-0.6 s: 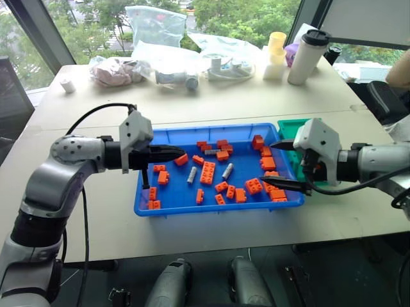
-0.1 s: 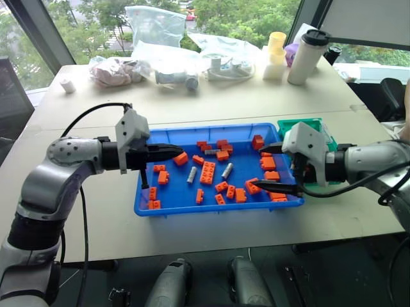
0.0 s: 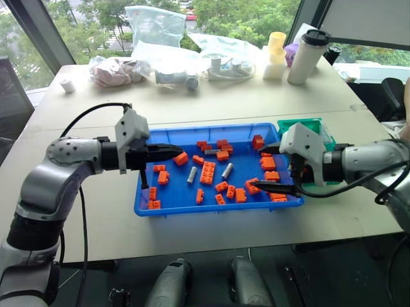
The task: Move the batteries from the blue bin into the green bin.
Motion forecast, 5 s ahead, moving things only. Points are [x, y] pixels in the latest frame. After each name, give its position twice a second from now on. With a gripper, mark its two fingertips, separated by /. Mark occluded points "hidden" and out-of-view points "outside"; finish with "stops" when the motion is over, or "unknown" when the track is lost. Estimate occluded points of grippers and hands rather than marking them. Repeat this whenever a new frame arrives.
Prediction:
silver battery: [192, 175] [191, 175] [190, 175] [202, 158] [255, 138] [305, 157] hidden hidden hidden hidden hidden
silver battery: [212, 152] hidden hidden hidden [211, 152] [210, 152] [211, 152] [211, 152] [210, 152] [209, 153] [248, 135]
left gripper: [183, 150]/[183, 152] [178, 146]/[177, 149] [173, 144]/[172, 147] [174, 145]/[173, 147] [185, 145]/[184, 147] [199, 145]/[198, 147] [193, 141]/[192, 144] [184, 140]/[183, 143] stops
right gripper: [249, 184]/[257, 151] [214, 186]/[221, 159] [185, 187]/[192, 166] [196, 168]/[204, 150] [247, 146]/[260, 131] [298, 151]/[317, 137] [242, 156]/[261, 138] [205, 160]/[217, 143] [204, 160]/[213, 145] [202, 156]/[211, 146] [242, 137]/[251, 130]

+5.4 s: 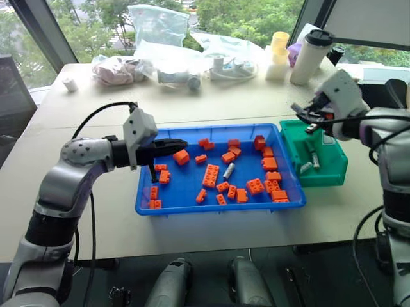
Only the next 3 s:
silver battery: [300, 111] [302, 162] hidden hidden hidden hidden hidden
silver battery: [229, 171] [227, 171] [227, 171] [227, 171] [228, 171] [316, 116] [302, 159]
left gripper: [188, 143]/[187, 145] [193, 142]/[192, 145] [192, 142]/[191, 145] [190, 142]/[190, 145] [190, 143]/[189, 146] [191, 146]/[190, 148] [195, 146]/[195, 148]
right gripper: [297, 115]/[306, 108] [295, 154]/[317, 138] [222, 175]/[239, 152] [221, 178]/[233, 161] [222, 177]/[231, 164] [302, 123]/[324, 109] [297, 145]/[322, 128]

